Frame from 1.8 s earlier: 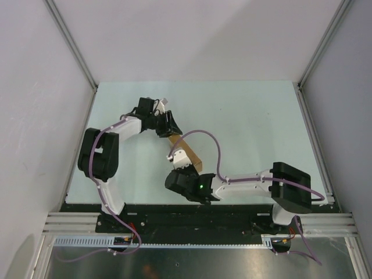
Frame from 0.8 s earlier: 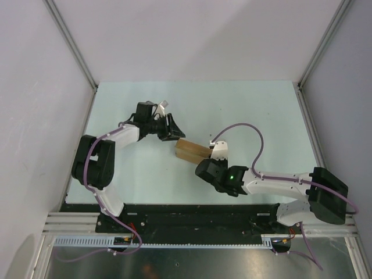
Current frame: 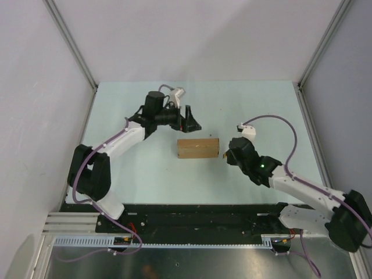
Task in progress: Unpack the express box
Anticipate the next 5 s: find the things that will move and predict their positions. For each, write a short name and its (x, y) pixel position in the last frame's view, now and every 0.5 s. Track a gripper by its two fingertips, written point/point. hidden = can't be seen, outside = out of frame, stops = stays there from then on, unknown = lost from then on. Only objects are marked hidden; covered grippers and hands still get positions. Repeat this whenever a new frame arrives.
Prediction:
brown cardboard box: (198, 148) (198, 148) (198, 149) (197, 150) (197, 151) (196, 151) (196, 151) (196, 151) (195, 151) (193, 151) (189, 147)
yellow utility knife: (231, 155) (247, 150) (243, 146) (238, 142) (235, 136) (233, 131) (233, 131) (231, 133) (229, 136) (227, 141) (228, 147)
robot's left gripper: (189, 123)/(201, 127) (202, 128)/(212, 142) (200, 135)/(209, 148) (203, 139)/(208, 148) (201, 141)/(206, 149) (201, 141)/(205, 149) (201, 141)/(205, 149) (201, 140)/(205, 149) (199, 140)/(204, 148) (197, 139)/(202, 147) (193, 135)/(198, 143)
robot's right gripper: (229, 152)/(230, 153) (246, 148)/(247, 148) (242, 148)/(244, 148) (237, 141)/(238, 142) (231, 131)/(232, 131) (226, 131)/(227, 131) (226, 131)/(227, 131) (225, 133)/(226, 133) (224, 136)/(226, 136) (225, 143)/(226, 143) (226, 152)/(227, 152)

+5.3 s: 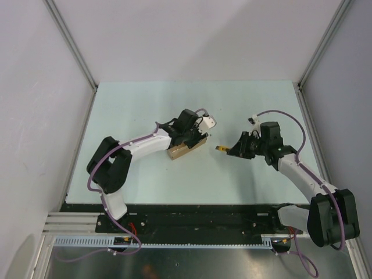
yellow utility knife: (230, 151) (229, 140) (224, 137) (222, 137) (221, 137) (221, 139) (222, 142) (223, 141) (223, 139) (221, 141) (221, 143)
robot's right gripper: (228, 153)/(229, 153) (227, 139)/(228, 139) (219, 135)/(220, 135) (218, 135)/(219, 135) (217, 136)/(217, 136) (217, 138)/(218, 138) (219, 146)/(219, 146) (221, 140)/(222, 140) (218, 142)/(219, 142) stops

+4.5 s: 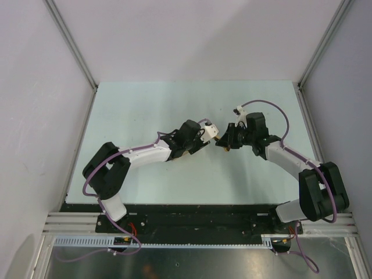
yellow utility knife: (221, 141) (221, 144) (221, 147) (223, 147) (225, 139) (217, 132) (205, 139) (203, 142) (200, 128) (194, 98) (192, 92)
robot's left gripper: (192, 137)/(197, 145) (192, 137)/(197, 145) (192, 137)/(197, 145) (189, 136)/(196, 147) (186, 131)/(197, 147) (179, 95)/(195, 109) (192, 109)/(198, 124) (194, 131)/(195, 135) (194, 132)/(194, 132) (183, 92)/(183, 92) (186, 89)/(186, 89)
robot's right gripper: (217, 144)/(217, 144) (217, 144)/(217, 144) (218, 153)/(219, 153) (222, 151)/(223, 151) (224, 144)/(225, 144) (218, 137)/(218, 137) (203, 144)/(203, 143) (200, 146)/(200, 145) (199, 147)/(200, 139) (206, 108)/(210, 101) (207, 91)/(205, 85)

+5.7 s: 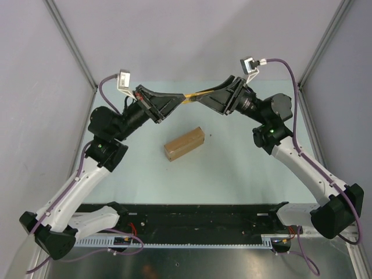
yellow utility knife: (196, 96) (196, 96) (197, 99) (220, 118) (224, 129) (220, 128) (217, 123) (216, 120) (214, 121) stops
robot's left gripper: (183, 94)/(183, 94) (183, 95)/(183, 95) (171, 99)/(183, 106) (181, 126)/(196, 136) (184, 136)/(197, 149) (186, 129)/(198, 142) (186, 130)/(198, 143) (188, 132)/(196, 139) stops
robot's right gripper: (196, 96)/(195, 93) (194, 95)/(193, 95) (200, 96)/(200, 96) (220, 115)/(221, 115) (223, 128)/(223, 128) (219, 127)/(220, 127) (215, 122)/(216, 122) (215, 119)/(215, 119) stops

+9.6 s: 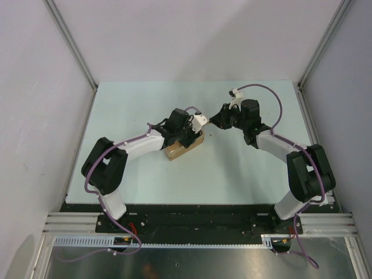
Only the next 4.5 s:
brown cardboard box: (184, 144) (184, 144) (183, 143) (183, 143) (182, 142) (181, 142) (180, 141) (179, 140) (174, 141) (171, 142)
yellow utility knife: (213, 121) (212, 121) (212, 123) (216, 129) (220, 135) (217, 135) (211, 133) (204, 132) (190, 126) (189, 117)
robot's left gripper: (189, 135)/(194, 142) (188, 134)/(193, 141) (187, 133)/(192, 140) (186, 133)/(191, 139) (183, 134)/(191, 143) (179, 115)/(193, 126) (148, 127)/(157, 126) (159, 142)/(165, 141) (165, 156)/(171, 154) (156, 144)/(163, 142)
robot's right gripper: (210, 119)/(211, 119) (210, 120)/(210, 120) (210, 122)/(211, 122) (214, 128)/(215, 128) (219, 135)/(220, 135) (216, 138)/(216, 138) (209, 139)/(210, 139) (202, 132)/(203, 132) (187, 122)/(187, 122) (184, 117)/(185, 117)

